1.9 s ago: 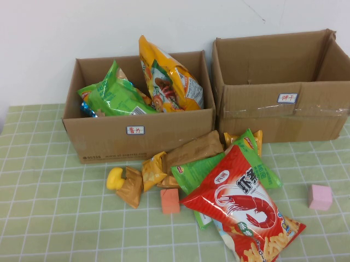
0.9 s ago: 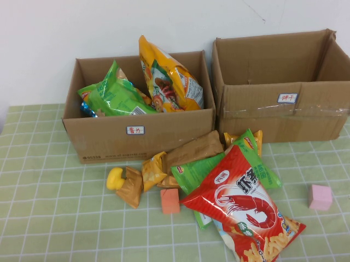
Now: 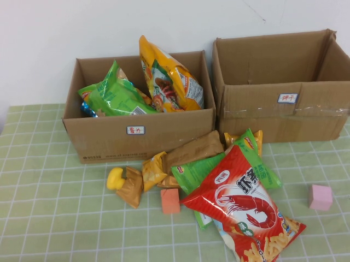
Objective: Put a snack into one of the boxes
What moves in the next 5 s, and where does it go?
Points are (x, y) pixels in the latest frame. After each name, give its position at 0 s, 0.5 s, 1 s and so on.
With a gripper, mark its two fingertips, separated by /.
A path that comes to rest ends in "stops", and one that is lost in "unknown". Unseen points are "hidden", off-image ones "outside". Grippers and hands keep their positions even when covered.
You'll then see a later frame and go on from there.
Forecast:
red shrimp cracker bag: (242, 207) (242, 207) (242, 207) (242, 207) (242, 207) (242, 209) (227, 180) (212, 151) (197, 130) (175, 110) (142, 46)
robot's right gripper: outside outside (289, 195)/(289, 195) (210, 191)/(213, 188) (202, 202)/(221, 170) (189, 213)/(206, 180) (208, 186)/(211, 182) (192, 105)/(196, 102) (176, 81)/(180, 78) (168, 72)/(172, 69) outside

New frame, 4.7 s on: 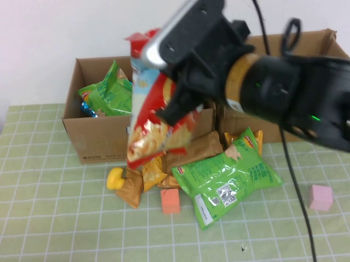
red shrimp cracker bag: (164, 98) (127, 11) (135, 35) (143, 58) (146, 68) stops
large yellow snack bag: (170, 81) (170, 81) (177, 77) (184, 73) (187, 71) stops
robot's right gripper: (146, 53)/(150, 49) outside (145, 45)/(148, 43) (141, 12)/(165, 6) outside (272, 42)/(272, 42) (313, 169)/(313, 169) outside outside outside outside

